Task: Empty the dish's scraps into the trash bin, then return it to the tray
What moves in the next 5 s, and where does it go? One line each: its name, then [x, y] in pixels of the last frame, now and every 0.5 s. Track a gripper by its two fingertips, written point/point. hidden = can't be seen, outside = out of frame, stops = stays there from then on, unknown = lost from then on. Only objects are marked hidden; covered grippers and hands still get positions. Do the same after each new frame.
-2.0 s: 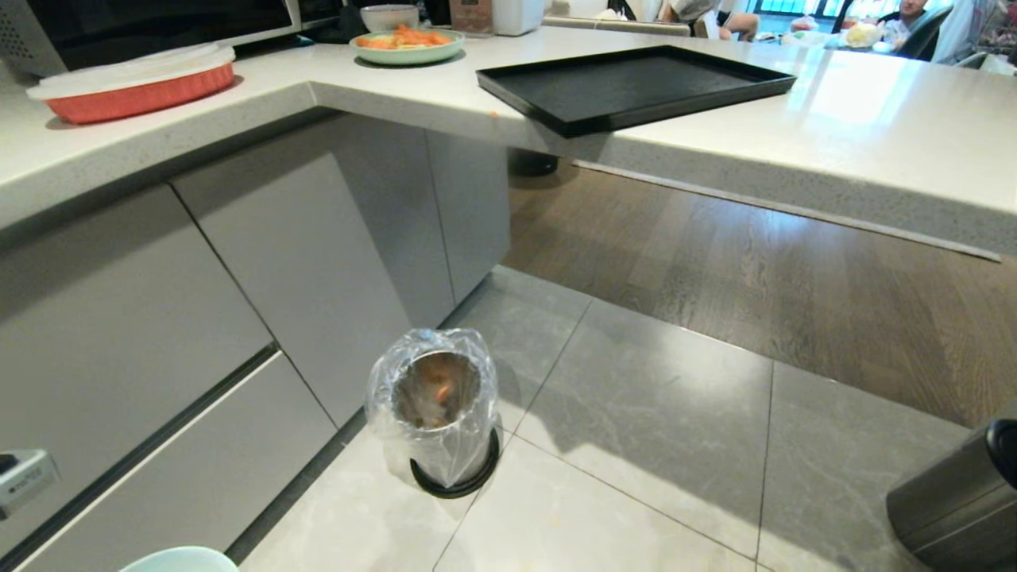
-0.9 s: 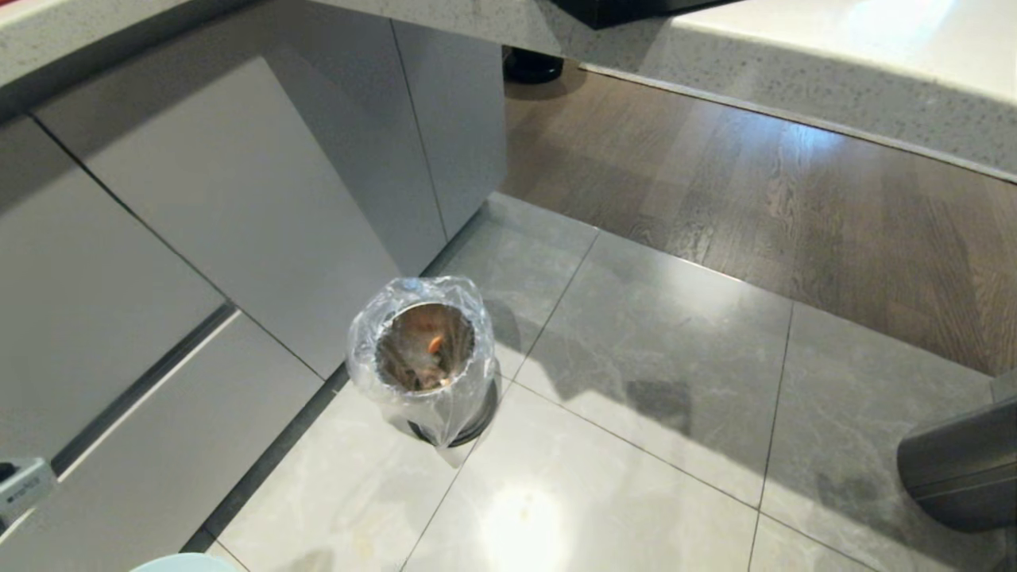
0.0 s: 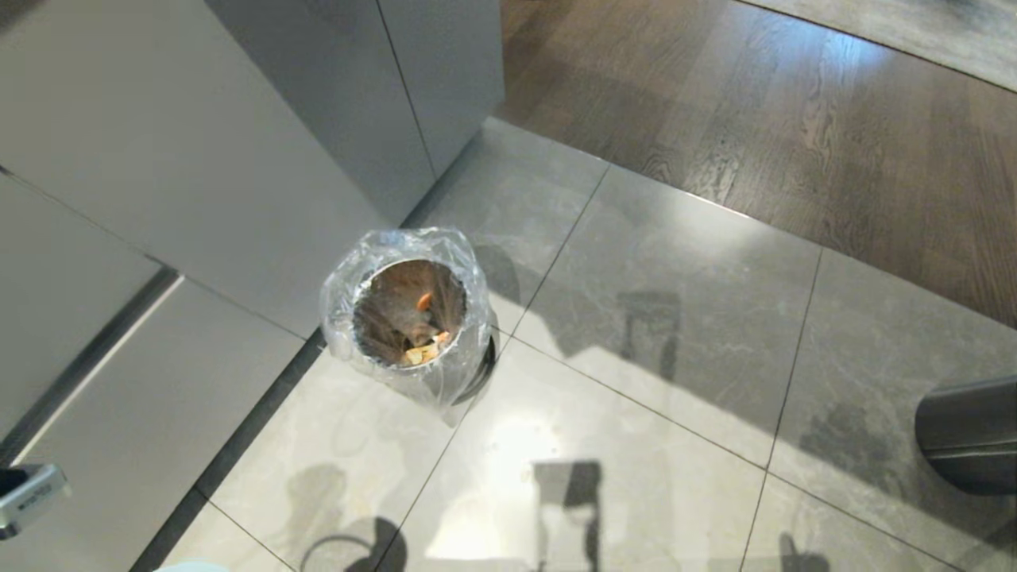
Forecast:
light blue bowl: [175, 570] [183, 566] [190, 560] [199, 549] [210, 529] [220, 509] [227, 500] [233, 484] [255, 441] [281, 391] [309, 360]
vegetable scraps: hidden hidden hidden [213, 558] [224, 539] [235, 520] [241, 510] [247, 491] [265, 446] [286, 396] [311, 364]
robot's left gripper: outside outside outside [137, 547]/[141, 547] [161, 506]/[164, 506] [179, 492]/[181, 493] [182, 487]/[185, 488] [190, 464]/[193, 464] [182, 429]/[185, 430] [231, 370]/[234, 371] [275, 330]/[277, 331]

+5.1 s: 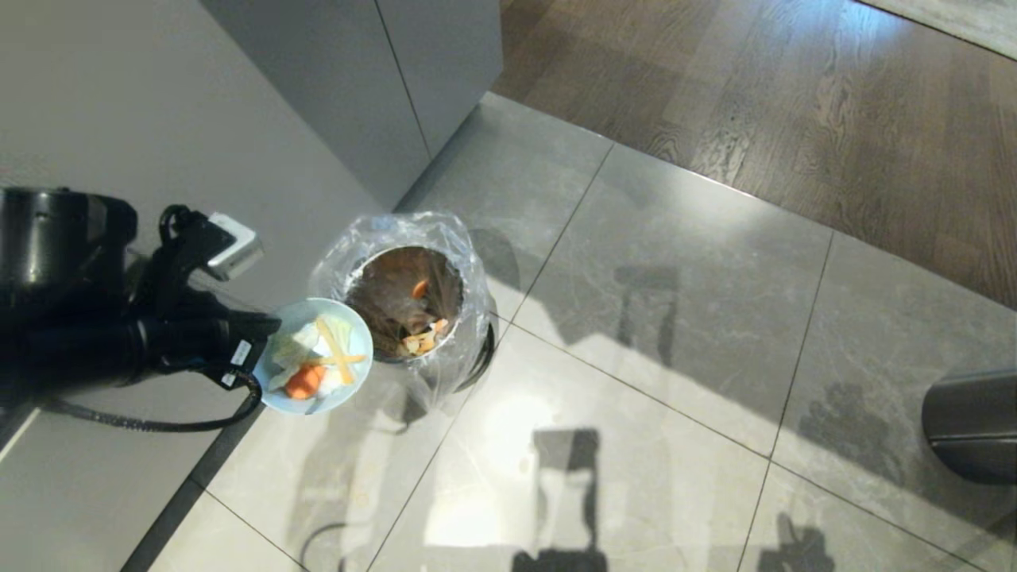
light blue bowl: [313, 356] [328, 314] [351, 308] [379, 319] [362, 283] [366, 269] [379, 276] [374, 252] [360, 231] [361, 227] [353, 213]
vegetable scraps: [315, 361] [330, 319] [351, 311] [380, 322] [364, 284] [374, 272] [393, 284] [390, 264] [377, 243] stops
robot's left gripper: [278, 325]/[280, 326] [295, 281]/[297, 283] [319, 274]/[322, 276] [350, 284]/[352, 286] [340, 240]/[342, 242] [358, 219]/[359, 221] [380, 239]/[381, 242] [379, 210]/[380, 212] [380, 189]/[380, 191] [380, 205]/[380, 208] [370, 188]/[369, 190]

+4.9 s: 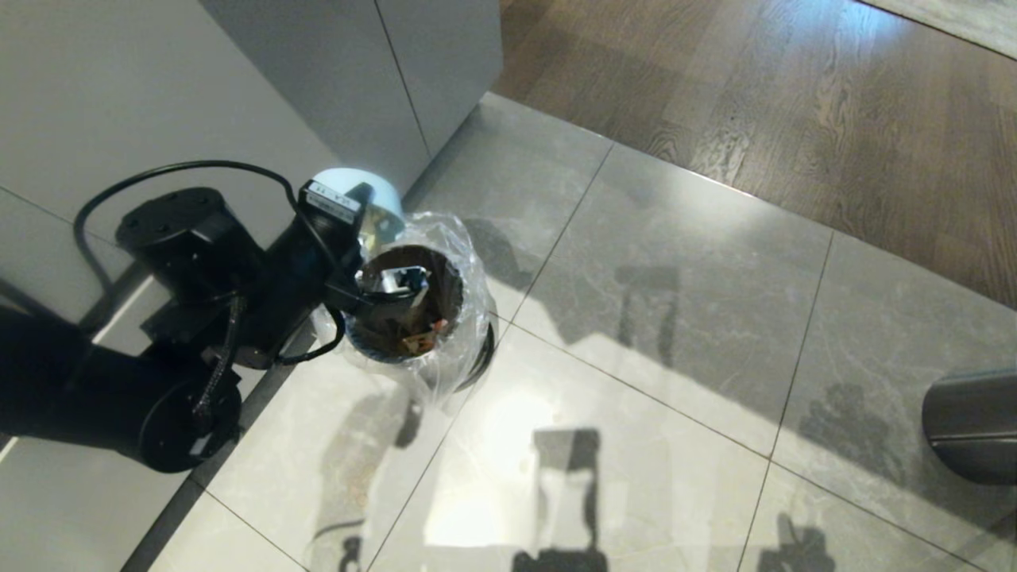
light blue bowl: [354, 211] [351, 216] [355, 210] [380, 211] [352, 202] [330, 221] [296, 305] [257, 406] [236, 477] [200, 541] [183, 567]
vegetable scraps: [372, 237] [372, 272] [414, 338] [423, 338] stops
robot's left gripper: [373, 190]/[372, 192] [371, 199]/[371, 201] [377, 197]/[376, 199] [412, 203]/[411, 204] [394, 200]/[393, 201] [354, 201]/[354, 204] [316, 269]/[316, 272] [252, 352]/[253, 355] [194, 435]/[197, 437] [130, 523]/[134, 524] outside

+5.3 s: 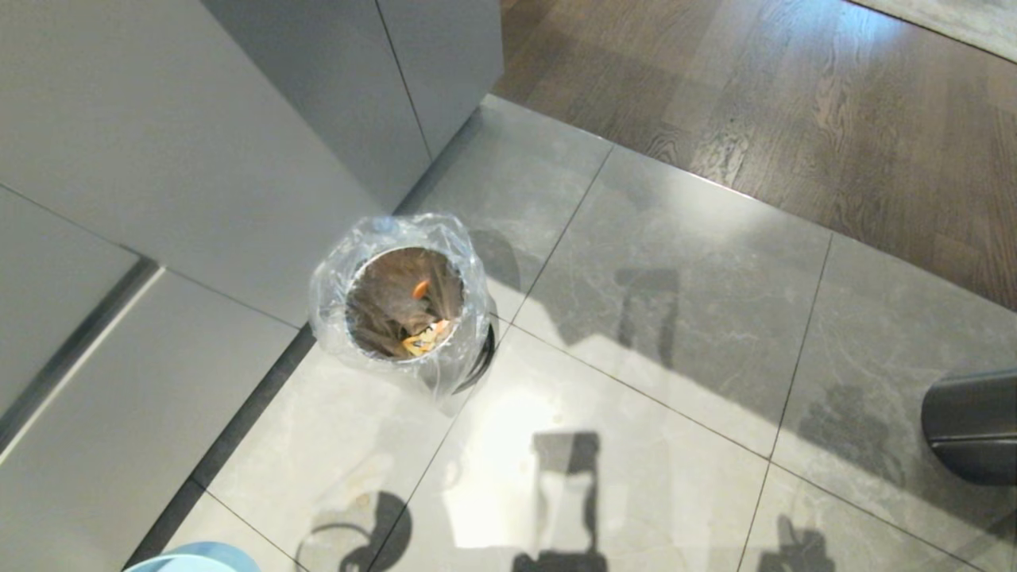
light blue bowl: [178, 570] [162, 570] [151, 570] [143, 570] stops

